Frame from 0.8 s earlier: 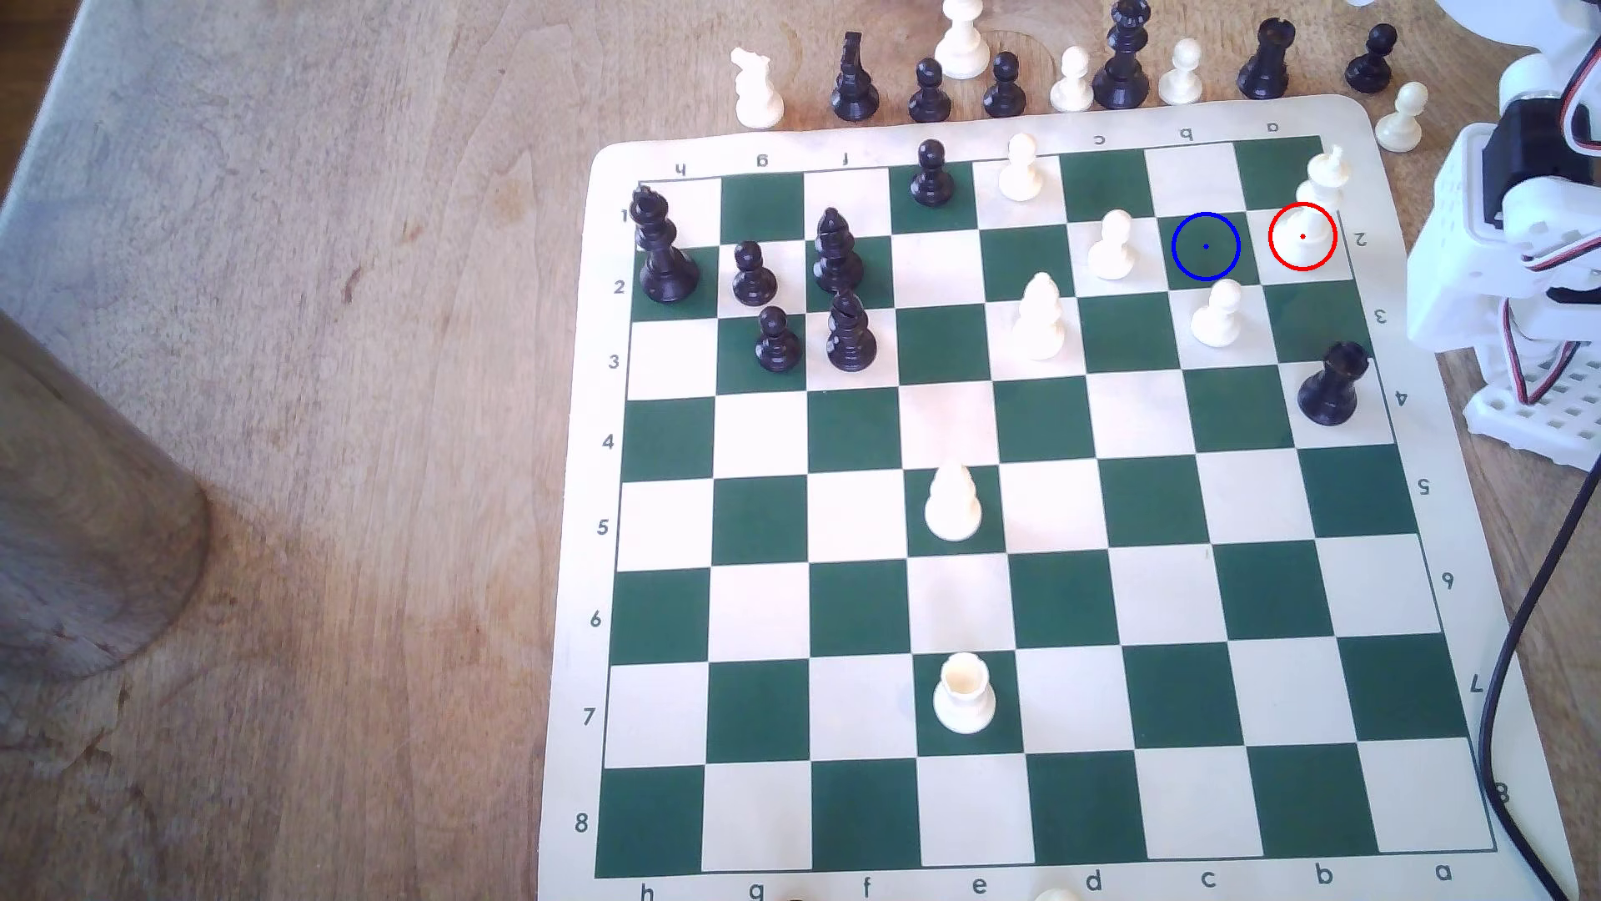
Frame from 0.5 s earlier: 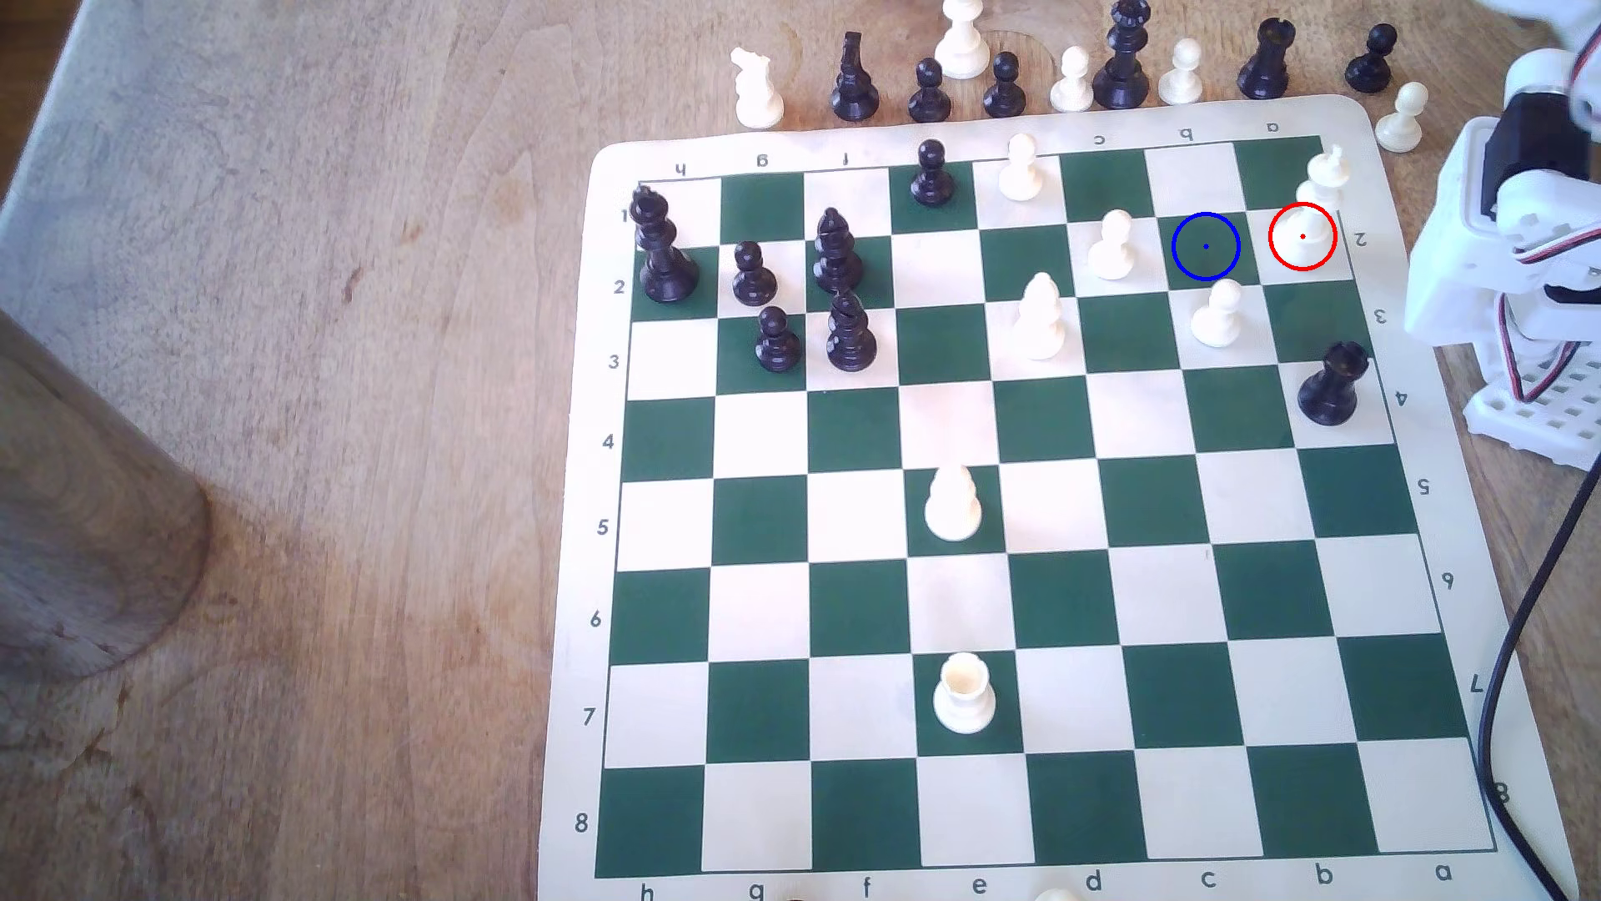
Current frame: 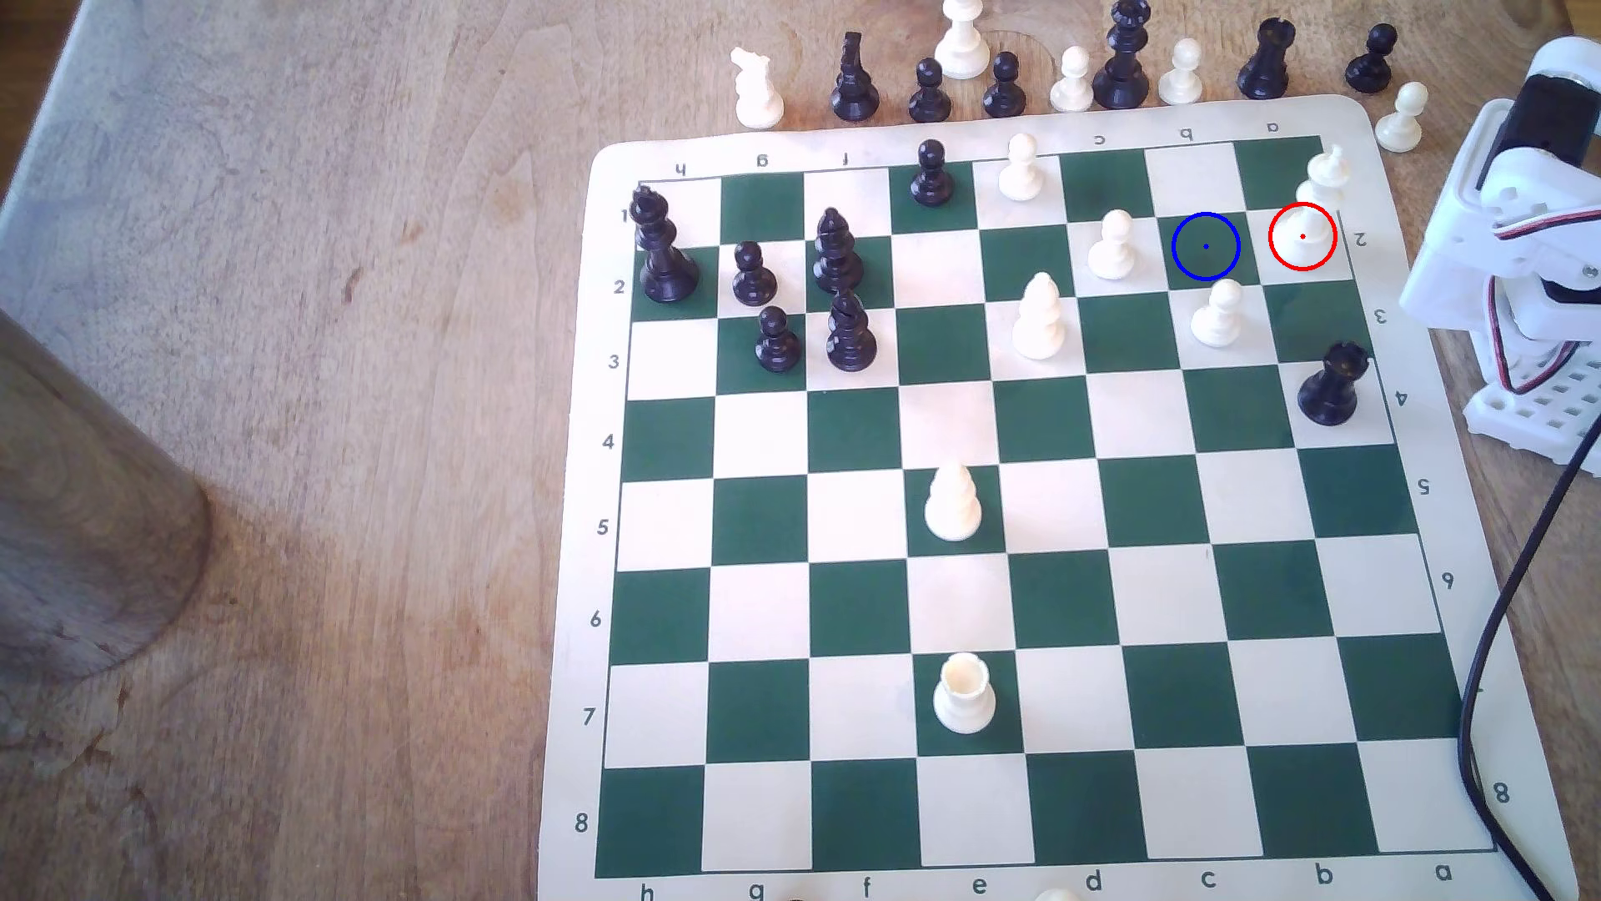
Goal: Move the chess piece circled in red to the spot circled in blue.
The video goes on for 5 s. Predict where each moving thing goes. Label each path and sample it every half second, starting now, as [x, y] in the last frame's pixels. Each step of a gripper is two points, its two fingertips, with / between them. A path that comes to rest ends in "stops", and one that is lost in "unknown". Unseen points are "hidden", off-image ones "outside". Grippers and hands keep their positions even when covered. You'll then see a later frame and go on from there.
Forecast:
white chess king: [1316, 200] [1316, 200] [1316, 200] [1316, 200] [1316, 200] [1322, 197] [1336, 189] [1350, 181] [1301, 159] [1241, 153] [1228, 185]
gripper: outside outside outside [1377, 126]/[1336, 167] [1351, 143]/[1313, 182] [1328, 160]/[1296, 194] [1330, 175]/[1297, 211] [1343, 181]/[1334, 192] [1336, 109]/[1326, 120] [1209, 139]/[1201, 151] [1204, 170]/[1195, 182]

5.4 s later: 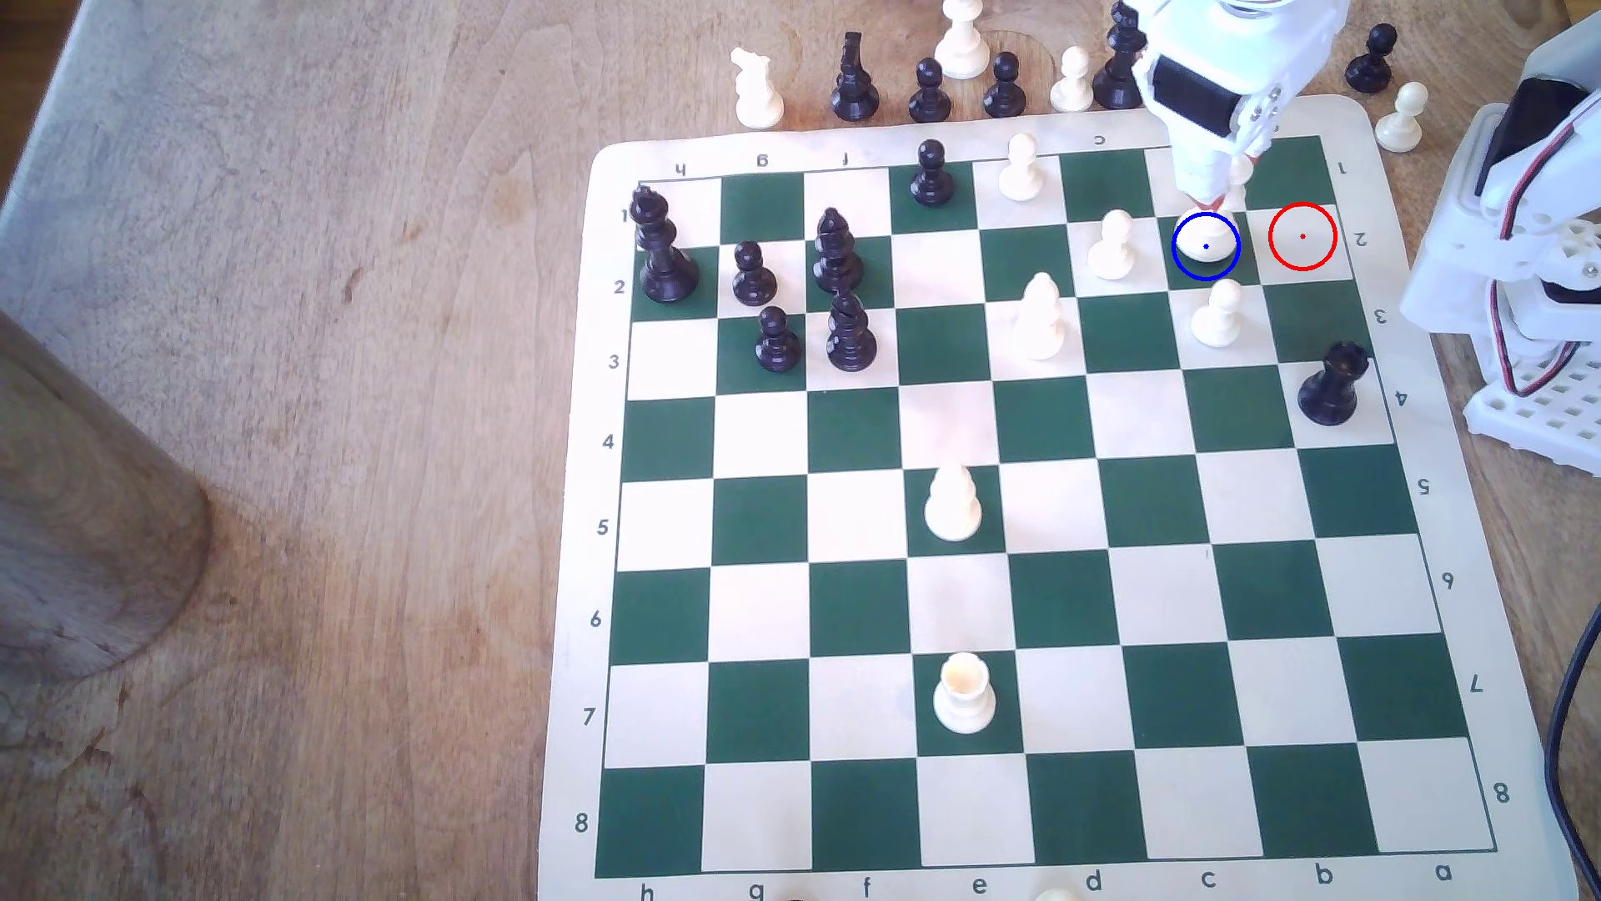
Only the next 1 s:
gripper: [1218, 182]/[1209, 193] [1223, 190]/[1212, 205] [1255, 186]/[1213, 248]

